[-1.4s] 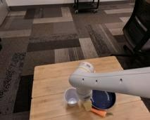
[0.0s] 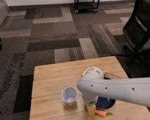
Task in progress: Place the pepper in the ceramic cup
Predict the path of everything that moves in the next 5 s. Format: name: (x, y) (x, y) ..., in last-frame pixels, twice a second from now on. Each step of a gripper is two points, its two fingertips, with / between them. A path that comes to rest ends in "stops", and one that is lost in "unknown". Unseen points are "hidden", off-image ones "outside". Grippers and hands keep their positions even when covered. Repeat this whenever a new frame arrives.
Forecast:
orange pepper: (98, 112) (98, 112) (98, 112) (98, 112) (98, 112) (98, 112) (99, 112) (99, 113) (95, 111) (89, 107) (88, 102)
robot's right gripper: (91, 112)/(85, 95) (92, 113)/(85, 96) (92, 114)/(85, 98) (91, 116)/(84, 100) (91, 117)/(83, 101) (91, 118)/(84, 102) (92, 118)/(86, 105) (89, 111)/(88, 109) (86, 108)/(86, 107) (82, 105)/(81, 104) (81, 98)/(81, 97)

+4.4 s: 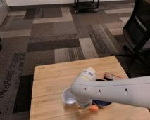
orange pepper: (90, 108) (88, 104) (88, 96) (87, 88) (81, 87) (74, 87) (68, 89) (64, 92) (61, 95) (65, 96) (67, 95)
robot's right gripper: (82, 106)/(82, 105) (82, 100)/(82, 99) (81, 92)/(80, 90) (80, 85)/(80, 84) (79, 85)/(79, 84) (68, 86)/(67, 85) (58, 90)/(56, 89) (54, 92)/(52, 91) (55, 97)/(54, 95) (60, 96)/(59, 95) (62, 94)/(61, 93)

